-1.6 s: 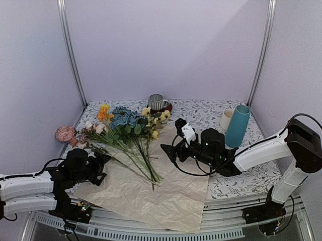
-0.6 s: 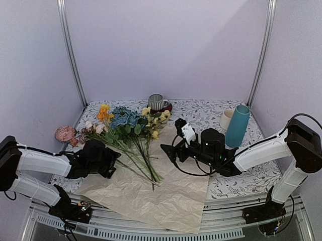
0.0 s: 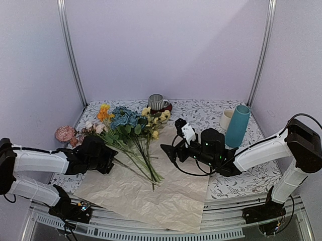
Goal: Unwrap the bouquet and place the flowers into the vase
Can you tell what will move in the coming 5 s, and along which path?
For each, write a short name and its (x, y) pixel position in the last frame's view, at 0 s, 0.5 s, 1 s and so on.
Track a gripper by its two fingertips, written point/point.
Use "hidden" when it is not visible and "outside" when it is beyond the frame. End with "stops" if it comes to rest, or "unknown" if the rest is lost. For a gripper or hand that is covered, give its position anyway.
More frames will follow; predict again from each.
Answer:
pink and white rose stem: (110, 159) (110, 159) (110, 158) (109, 157) (107, 153) (100, 147) (83, 127) (73, 103) (102, 101) (129, 108) (135, 108)
robot's left gripper: (113, 163)/(117, 152) (111, 160)/(116, 149) (115, 163)/(119, 154) (116, 161)/(119, 154) (113, 155)/(113, 155) (99, 148)/(99, 148) (88, 128)/(88, 128) (78, 108)/(78, 108) (106, 108)/(106, 108) (133, 124)/(133, 124) (138, 129)/(138, 129)
robot's right gripper: (162, 145)/(177, 132) (162, 146)/(178, 133) (162, 146)/(177, 133) (162, 146)/(178, 133) (162, 146)/(177, 133) (162, 146)/(177, 133) (161, 146)/(177, 133) (161, 146)/(177, 133) (160, 144)/(175, 130) (153, 140)/(162, 129) (142, 142)/(145, 137)

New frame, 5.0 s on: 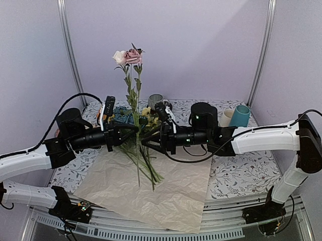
pink and white rose stem: (135, 108) (139, 110) (143, 111) (149, 109) (168, 97) (201, 73) (244, 44) (261, 49) (256, 63) (247, 85) (245, 89)
robot's left gripper: (138, 129)/(138, 129) (141, 132)/(141, 132) (142, 132)/(143, 133) (140, 127)/(143, 136) (130, 124)/(138, 136) (121, 122)/(132, 132) (122, 123)/(133, 133) (126, 127)/(137, 136) (124, 125)/(135, 134) stops
robot's right gripper: (142, 143)/(144, 138) (138, 146)/(139, 142) (138, 144)/(139, 144) (142, 143)/(143, 142) (155, 137)/(155, 136) (190, 104)/(191, 103) (240, 59)/(241, 59) (253, 69)/(254, 69) (249, 85)/(250, 85) (241, 101)/(243, 101) (235, 104)/(248, 105)

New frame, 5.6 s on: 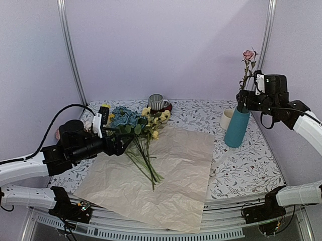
robot's left gripper: (119, 130)/(133, 136) (124, 135)/(139, 139) (124, 138)/(139, 139) (124, 141)/(140, 143) (130, 148)/(143, 149) (129, 152)/(143, 151) (130, 154)/(143, 152) (129, 153)/(138, 150) (134, 152)/(140, 150) (140, 149)/(145, 147) (133, 149)/(137, 146)
robot's right gripper: (236, 97)/(255, 99) (203, 113)/(221, 107) (188, 118)/(205, 113) (182, 117)/(198, 113) (181, 132)/(196, 126) (179, 133)/(194, 127) stops

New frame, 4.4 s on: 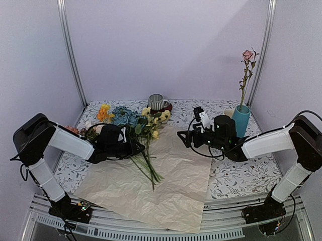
blue flower bunch: (134, 137) (134, 137) (134, 137) (134, 137) (134, 137) (134, 137) (134, 137) (135, 134) (122, 133) (103, 133) (95, 139)
robot's left gripper: (140, 149)/(144, 147) (135, 149)/(140, 146) (126, 153)/(129, 151) (128, 154)/(132, 151) (138, 147)/(142, 144) (138, 141)/(138, 141) (134, 149)/(139, 145) (141, 145)/(141, 145) (128, 136)/(128, 136) (107, 140)/(107, 140) (100, 162)/(100, 162)

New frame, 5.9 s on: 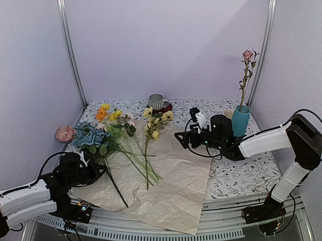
pale yellow rose stem: (151, 140) (151, 140) (151, 140) (151, 140) (151, 140) (151, 140) (151, 140) (154, 140) (159, 147) (164, 154) (164, 154)
robot's left gripper: (106, 169)/(107, 168) (95, 167)/(106, 157) (87, 157)/(99, 147) (84, 144)/(96, 136) (100, 148)/(109, 143) (114, 153)/(121, 150) (114, 152)/(121, 149) (113, 151)/(119, 149) (114, 151)/(120, 148) (116, 152)/(122, 149) (117, 152)/(123, 150)
robot's right gripper: (175, 135)/(189, 127) (175, 134)/(190, 127) (175, 131)/(190, 127) (165, 132)/(179, 131) (150, 140)/(160, 141) (144, 146)/(152, 147) (142, 148)/(147, 149) (148, 132)/(150, 133) (160, 124)/(161, 124) (163, 145)/(166, 145) (166, 151)/(175, 147)

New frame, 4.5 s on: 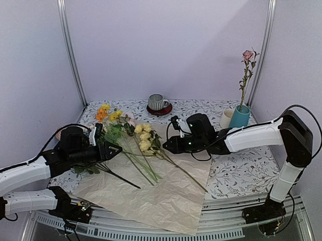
pale yellow rose stem: (164, 154) (164, 154) (164, 156) (164, 156) (165, 153) (167, 148) (179, 108) (218, 62) (255, 52) (262, 55) (260, 59)
robot's right gripper: (163, 146)/(167, 146) (166, 151)/(175, 148) (171, 165)/(180, 159) (171, 167)/(180, 160) (172, 172)/(181, 165) (174, 163)/(176, 162) (179, 134)/(181, 133) (213, 87)/(214, 86) (246, 60)/(248, 60) (260, 61)/(262, 61) (254, 66)/(256, 66)

